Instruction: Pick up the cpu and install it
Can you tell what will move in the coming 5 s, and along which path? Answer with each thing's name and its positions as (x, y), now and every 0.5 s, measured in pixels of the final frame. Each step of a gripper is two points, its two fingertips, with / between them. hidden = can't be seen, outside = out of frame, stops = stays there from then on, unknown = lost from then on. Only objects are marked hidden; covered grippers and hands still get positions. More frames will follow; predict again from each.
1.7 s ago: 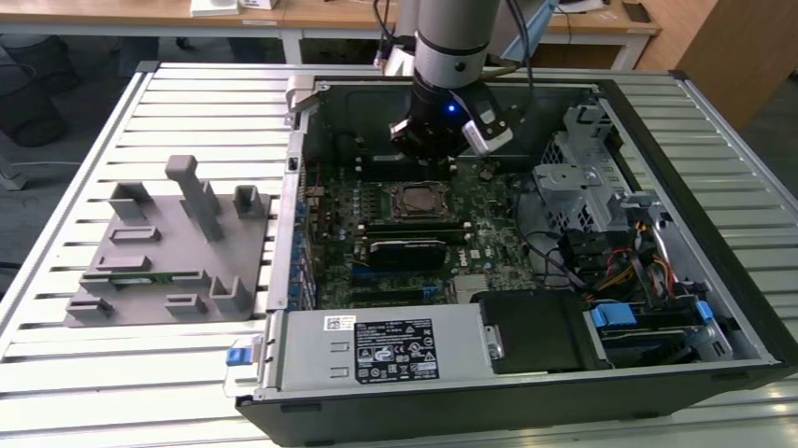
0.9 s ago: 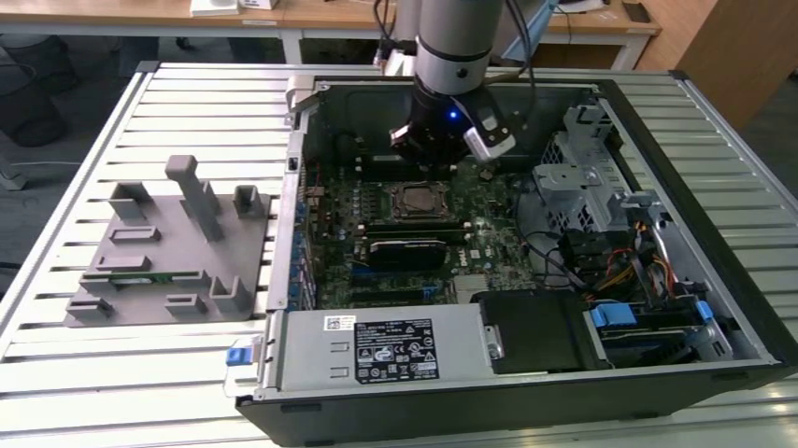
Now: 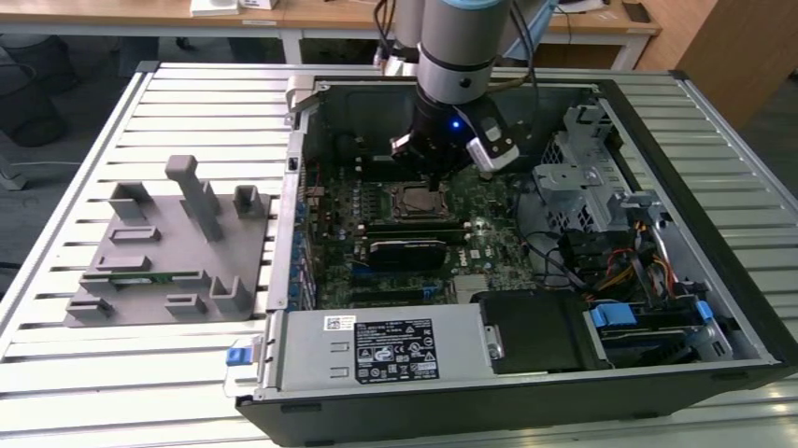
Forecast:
thin metal CPU socket lever: (440, 207) (440, 207) (440, 207) (440, 207) (440, 207) (438, 207) (434, 208) (429, 210) (427, 212) stops
gripper: (431, 191)/(431, 191) (432, 197)/(432, 197) (432, 196)/(432, 196) (433, 197)/(432, 197) (434, 205)/(434, 205) (431, 208)/(431, 208) (425, 211)/(424, 211) (415, 212)/(414, 212) (412, 215)/(412, 215) stops

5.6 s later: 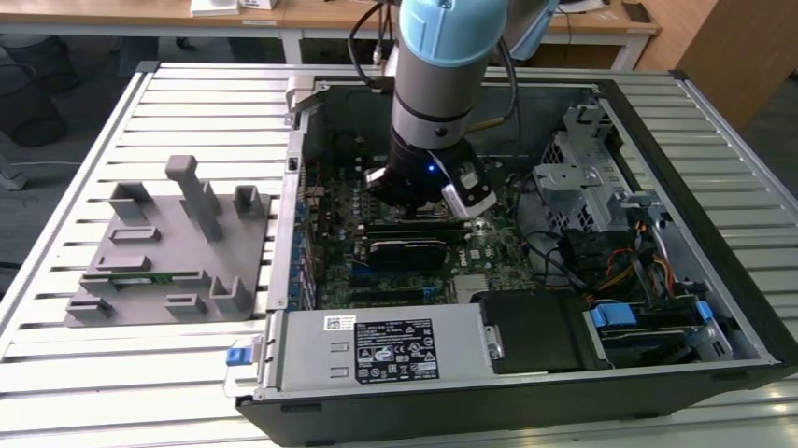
gripper: (408, 217)/(408, 217) (406, 222)/(405, 222) (400, 222)/(399, 222) (395, 221)/(395, 221) stops

